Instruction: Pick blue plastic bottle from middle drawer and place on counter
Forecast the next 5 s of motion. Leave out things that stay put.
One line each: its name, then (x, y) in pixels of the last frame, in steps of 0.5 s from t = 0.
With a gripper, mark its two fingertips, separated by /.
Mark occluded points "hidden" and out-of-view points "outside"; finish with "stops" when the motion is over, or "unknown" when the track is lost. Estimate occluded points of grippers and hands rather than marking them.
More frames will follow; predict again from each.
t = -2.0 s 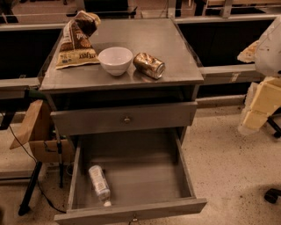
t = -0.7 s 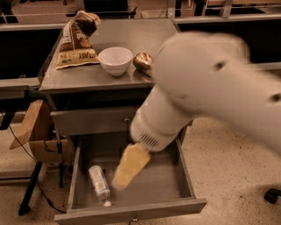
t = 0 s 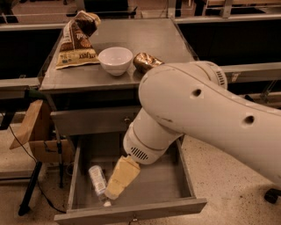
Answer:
robot gripper with yellow fingers: (110, 196)/(131, 145) (92, 201)/(114, 155) (74, 205)/(97, 164) (65, 205)/(88, 168) (71, 195)/(92, 163) (78, 185)/(97, 158) (80, 185)/(98, 160) (81, 186)/(99, 162) (84, 189)/(101, 166) (87, 190)/(103, 170) (92, 188)/(106, 173)

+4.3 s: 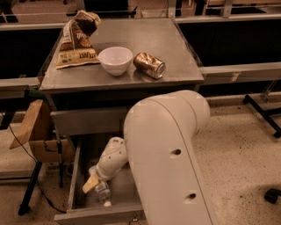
clear plastic bottle with blue label: (100, 185) (102, 184) (104, 183) (110, 181) (122, 177) (132, 166) (140, 142) (148, 117) (155, 99) (162, 82) (169, 66)
robot gripper with yellow fingers: (85, 190)/(102, 169) (90, 188)/(105, 172) (96, 187)/(109, 175) (103, 184)/(115, 176) (114, 179)/(127, 171) (124, 168)/(139, 160) (131, 146)/(148, 136) (139, 123)/(158, 111) (145, 105)/(166, 92) (152, 89)/(173, 76) (159, 72)/(181, 59)

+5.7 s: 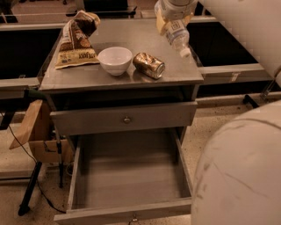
clear plastic bottle with blue label: (173, 28) (161, 27) (153, 35) (146, 41) (144, 43) (145, 44) hidden (172, 23) (166, 24) (156, 25) (148, 29)
gold soda can: (149, 65) (149, 65) (149, 65) (149, 66) (151, 66) (153, 66) (158, 67) stops
robot gripper with yellow fingers: (162, 33)/(185, 23) (151, 30)/(173, 24) (143, 36)/(163, 32) (137, 42)/(155, 36) (135, 43)/(151, 36) (139, 41)/(156, 34) (151, 36)/(169, 27) (160, 30)/(178, 19) (157, 30)/(174, 18) (148, 33)/(163, 20) (140, 39)/(154, 25)

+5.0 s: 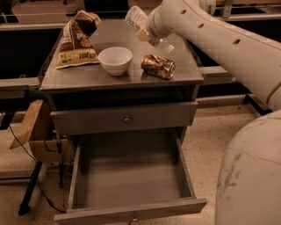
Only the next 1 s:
clear plastic bottle with blue label: (148, 29) (144, 36) (142, 44)
robot gripper with yellow fingers: (140, 39)/(154, 25) (135, 45)/(150, 30) (130, 49)/(148, 32)

